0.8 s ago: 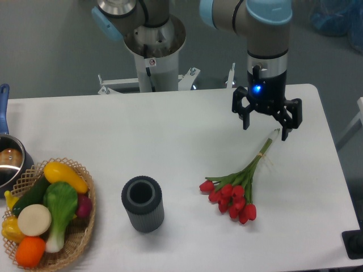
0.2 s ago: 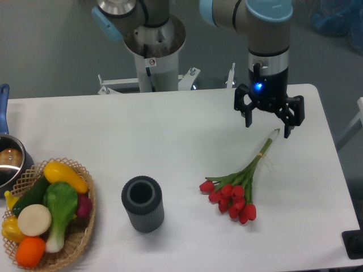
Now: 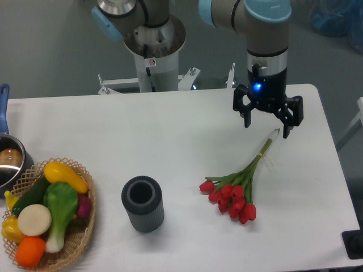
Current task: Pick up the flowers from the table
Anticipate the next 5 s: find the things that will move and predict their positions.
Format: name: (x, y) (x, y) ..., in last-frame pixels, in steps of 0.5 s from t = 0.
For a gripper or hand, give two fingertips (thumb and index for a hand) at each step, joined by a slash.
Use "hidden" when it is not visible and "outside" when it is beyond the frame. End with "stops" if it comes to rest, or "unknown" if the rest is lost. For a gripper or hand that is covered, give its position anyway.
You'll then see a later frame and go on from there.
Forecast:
dark grey ribbed vase: (143, 204) (143, 204) (143, 204) (138, 208) (134, 216) stops
human hand: outside (135, 270)/(151, 262) (127, 241)/(165, 224) (122, 227)/(160, 208) (118, 257)/(157, 236) outside outside outside outside outside outside
gripper: (284, 135)/(249, 126) (281, 139)/(246, 131) (278, 147)/(244, 139) (277, 153)/(247, 143) (273, 165)/(245, 153) (266, 170)/(240, 155) (263, 170)/(240, 158) (257, 171)/(248, 165) (258, 171)/(253, 168) (261, 169)/(255, 167) (253, 163)/(246, 161)

